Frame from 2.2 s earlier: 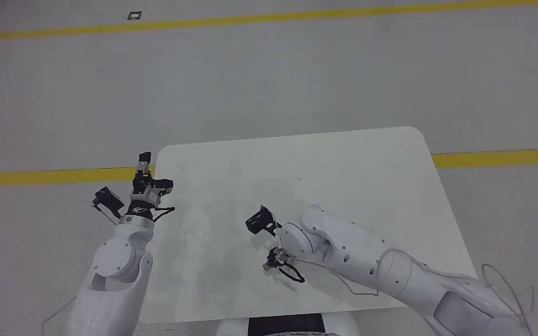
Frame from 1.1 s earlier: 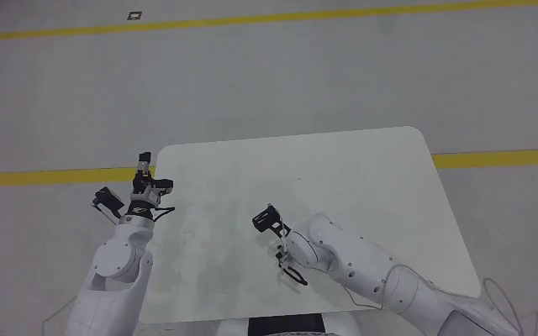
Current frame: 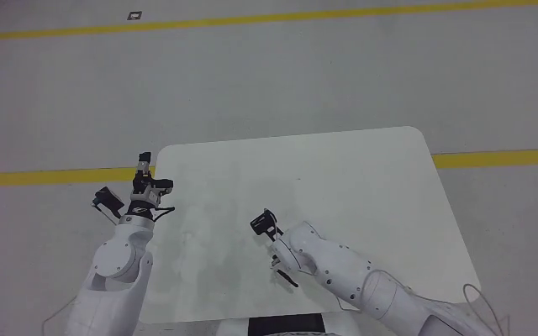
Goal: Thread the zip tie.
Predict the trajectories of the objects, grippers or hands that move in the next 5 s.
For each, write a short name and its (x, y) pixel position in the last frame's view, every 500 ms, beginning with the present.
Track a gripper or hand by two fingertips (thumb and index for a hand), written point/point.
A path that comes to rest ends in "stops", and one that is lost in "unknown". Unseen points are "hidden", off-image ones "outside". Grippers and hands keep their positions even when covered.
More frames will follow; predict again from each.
black zip tie: hidden hidden hidden hidden (279, 235) (268, 223) (266, 221) (265, 220) (269, 213) (272, 208) (263, 200)
hand on the right: (287, 253)/(282, 260) (287, 254)/(283, 259) (285, 247)/(282, 252) (284, 238)/(282, 244) (280, 226)/(279, 234) (272, 213)/(269, 220) (270, 210)/(267, 218) (269, 209)/(266, 217) (273, 205)/(271, 211) (275, 202)/(274, 207) (267, 194)/(266, 199)
robot's right gripper: (279, 255)/(290, 247) (285, 250)/(285, 250) (283, 243)/(283, 242) (283, 238)/(283, 238) (282, 235)/(282, 235) (264, 215)/(265, 215) (264, 214)/(264, 214) (264, 214)/(264, 214) (270, 203)/(271, 203) (272, 203)/(272, 203) (264, 193)/(264, 194)

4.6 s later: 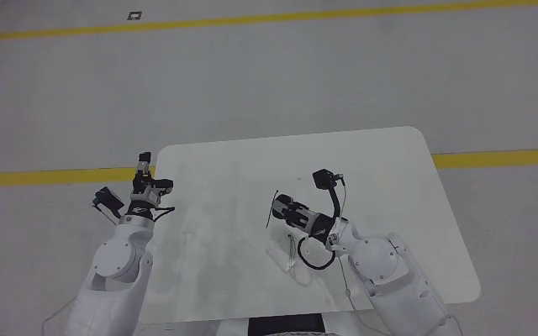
black zip tie: (272, 208) (261, 198) (261, 198) (261, 198) (261, 198) (261, 198) (262, 200) (265, 200) (264, 203) (262, 206) (261, 208)
hand on the left: (146, 154)/(171, 183) (146, 154)/(171, 183) (155, 161)/(175, 191) (164, 169)/(180, 199) (182, 178)/(193, 208) (207, 185)/(216, 215) (226, 188)/(235, 217) (240, 191)/(248, 218) (251, 198)/(256, 223) (253, 198)/(259, 223) (253, 197)/(260, 221)
hand on the right: (275, 202)/(274, 207) (265, 192)/(264, 197) (265, 192)/(264, 197) (265, 192)/(264, 197) (265, 192)/(264, 197) (265, 192)/(264, 197) (267, 194)/(266, 200) (270, 194)/(267, 200) (270, 197)/(267, 203) (268, 199)/(266, 205) (267, 201)/(265, 207)
robot's left gripper: (165, 182)/(144, 154) (165, 182)/(144, 154) (165, 182)/(144, 154) (179, 201)/(163, 171) (182, 203)/(168, 174) (223, 215)/(213, 186) (230, 214)/(220, 186) (247, 217)/(239, 191) (255, 223)/(251, 200) (258, 220)/(250, 198) (259, 219)/(252, 197)
robot's right gripper: (272, 203)/(272, 203) (262, 192)/(262, 192) (262, 192)/(262, 192) (262, 192)/(262, 192) (262, 192)/(262, 192) (262, 192)/(262, 192) (264, 193)/(265, 193) (267, 193)/(268, 194) (268, 197)/(268, 197) (266, 200)/(266, 200) (266, 201)/(266, 202)

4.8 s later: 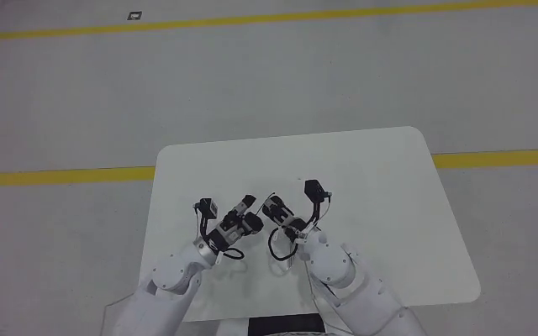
black zip tie: (261, 207) (261, 208) (261, 209) (262, 207) (262, 205) (262, 205) (259, 212) (254, 224) (246, 235) (244, 240) (246, 240)
hand on the left: (252, 197)/(260, 222) (255, 198)/(261, 220) (258, 199)/(261, 218) (261, 201)/(264, 215) (262, 204)/(265, 213) (256, 206)/(262, 212) (252, 213)/(258, 218) (246, 224)/(251, 230) (237, 233)/(241, 239) (234, 237)/(238, 243) (236, 238)/(240, 244)
hand on the right: (267, 201)/(265, 207) (268, 201)/(265, 207) (268, 202)/(266, 207) (269, 200)/(267, 205) (271, 198)/(269, 203) (272, 195)/(272, 204) (277, 186)/(288, 206) (276, 192)/(286, 215) (274, 204)/(279, 226) (271, 219)/(269, 242) (272, 222)/(268, 246)
robot's left gripper: (258, 220)/(250, 197) (258, 219)/(253, 198) (258, 218)/(254, 198) (263, 214)/(261, 201) (264, 209)/(263, 204) (262, 207)/(262, 207) (260, 216)/(260, 215) (256, 224)/(256, 224) (235, 244)/(235, 244) (238, 244)/(238, 244) (241, 246)/(241, 246)
robot's right gripper: (266, 200)/(266, 200) (266, 201)/(267, 201) (266, 201)/(266, 201) (268, 199)/(268, 199) (269, 198)/(269, 198) (270, 196)/(270, 196) (279, 181)/(295, 199) (275, 187)/(291, 206) (273, 207)/(277, 231) (269, 218)/(270, 245) (272, 220)/(264, 251)

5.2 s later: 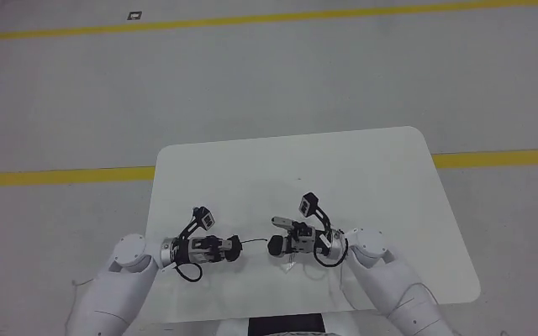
hand on the left: (237, 239)/(240, 244) (237, 239)/(240, 244) (237, 239)/(240, 244) (238, 238)/(241, 246) (236, 236)/(240, 250) (234, 235)/(240, 252) (239, 238)/(245, 253) (244, 242)/(250, 254) (244, 240)/(251, 252) stops
hand on the right: (273, 220)/(270, 244) (269, 230)/(267, 244) (265, 238)/(264, 243) (266, 236)/(264, 241) (268, 233)/(266, 239) (266, 233)/(265, 239) (262, 235)/(261, 240) (257, 236)/(256, 241) stops
robot's left gripper: (241, 246)/(241, 246) (241, 246)/(241, 246) (241, 246)/(241, 246) (241, 246)/(241, 246) (240, 256)/(234, 236) (241, 260)/(235, 238) (247, 259)/(237, 239) (253, 262)/(242, 242) (254, 261)/(243, 241) (253, 259)/(239, 238) (253, 256)/(241, 237)
robot's right gripper: (274, 218)/(269, 247) (266, 232)/(264, 242) (262, 239)/(262, 242) (262, 238)/(262, 239) (265, 235)/(265, 236) (265, 233)/(265, 233) (259, 237)/(259, 237) (254, 237)/(254, 238) stops

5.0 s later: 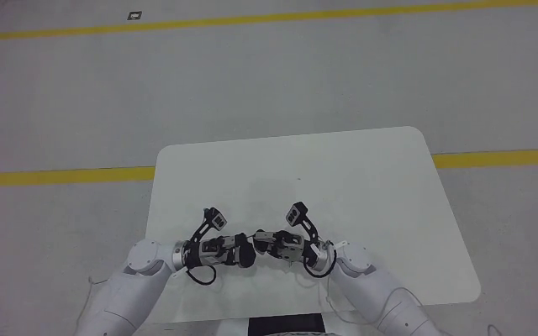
black zip tie: (248, 238) (251, 241) (253, 243) (251, 248) (249, 247) (246, 247) (242, 250) (238, 257) (236, 261) stops
hand on the left: (245, 238)/(251, 249) (247, 239)/(252, 247) (250, 239)/(252, 246) (250, 241)/(252, 248) (250, 243)/(252, 249) (247, 244)/(250, 250) (244, 247)/(248, 253) (242, 254)/(245, 260) (240, 258)/(243, 264) stops
hand on the right: (256, 234)/(255, 239) (260, 237)/(258, 242) (263, 239)/(261, 244) (261, 245)/(261, 250) (259, 245)/(258, 250) (262, 240)/(261, 250) (265, 238)/(263, 253) (269, 240)/(266, 260) (269, 243)/(266, 265) (263, 251)/(262, 266) (258, 258)/(257, 264)
robot's left gripper: (253, 256)/(241, 237) (254, 253)/(249, 239) (253, 249)/(250, 241) (253, 251)/(251, 241) (254, 250)/(253, 246) (253, 251)/(253, 250) (247, 255)/(247, 255) (247, 264)/(247, 264) stops
robot's right gripper: (253, 236)/(252, 236) (258, 238)/(257, 238) (260, 242)/(260, 242) (259, 247)/(259, 248) (256, 247)/(256, 247) (257, 246)/(257, 247) (271, 234)/(264, 260) (272, 236)/(264, 266) (270, 240)/(265, 267) (264, 248)/(262, 269) (255, 258)/(254, 265)

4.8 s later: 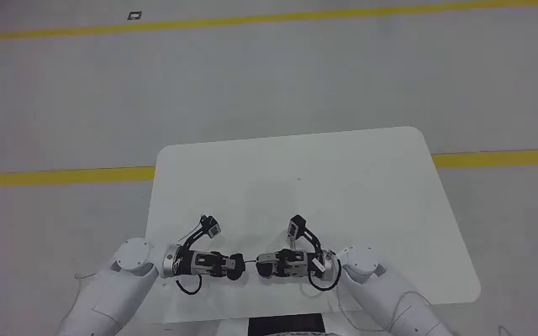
black zip tie: (236, 261) (237, 262) (237, 262) (238, 262) (239, 260) (241, 256) (243, 252) stops
hand on the left: (240, 258)/(243, 264) (240, 258)/(243, 264) (240, 258)/(243, 264) (240, 258)/(243, 264) (240, 256)/(243, 263) (238, 251)/(242, 260) (237, 245)/(241, 258) (237, 243)/(243, 257) (240, 244)/(245, 258) (239, 244)/(245, 258) (243, 249)/(247, 258)
hand on the right: (258, 258)/(258, 265) (257, 257)/(256, 264) (256, 257)/(255, 263) (256, 258)/(255, 262) (257, 256)/(256, 260) (258, 252)/(257, 256) stops
robot's left gripper: (244, 267)/(244, 267) (244, 267)/(244, 267) (244, 267)/(244, 267) (244, 267)/(244, 267) (244, 267)/(244, 267) (243, 271)/(240, 261) (242, 265)/(235, 247) (246, 266)/(236, 247) (247, 266)/(237, 245) (247, 265)/(237, 244) (250, 264)/(244, 250)
robot's right gripper: (257, 258)/(256, 265) (253, 259)/(253, 263) (252, 259)/(252, 261) (253, 260)/(253, 262) (253, 261)/(253, 261) (255, 257)/(255, 257) (256, 249)/(256, 250) (254, 247)/(254, 248) (252, 245)/(252, 246) (250, 249)/(249, 249) (253, 250)/(253, 250)

